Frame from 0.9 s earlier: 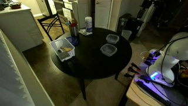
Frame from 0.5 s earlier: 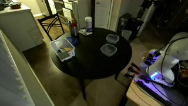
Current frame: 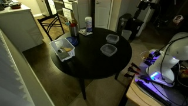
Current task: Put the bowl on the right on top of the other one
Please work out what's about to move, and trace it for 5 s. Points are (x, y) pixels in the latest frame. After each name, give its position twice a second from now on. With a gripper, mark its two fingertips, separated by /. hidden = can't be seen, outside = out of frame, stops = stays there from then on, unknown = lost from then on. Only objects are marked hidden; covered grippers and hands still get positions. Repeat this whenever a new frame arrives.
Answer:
gripper: (134, 21)/(133, 18) (123, 28)/(123, 24) (121, 32)/(120, 27) (119, 35)/(118, 30) (114, 37)/(114, 32) (112, 42)/(112, 39) (112, 41)/(112, 40) (110, 41)/(110, 40) (109, 40)/(109, 40) (108, 41)/(108, 40) (109, 42)/(110, 41)

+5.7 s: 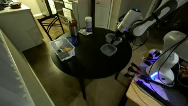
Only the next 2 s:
clear plastic bowl: (114, 39) (112, 41) (112, 47) (110, 49) (110, 49)
gripper: (111, 44)/(111, 43) (110, 44)/(111, 42) (111, 45)/(113, 39) stops

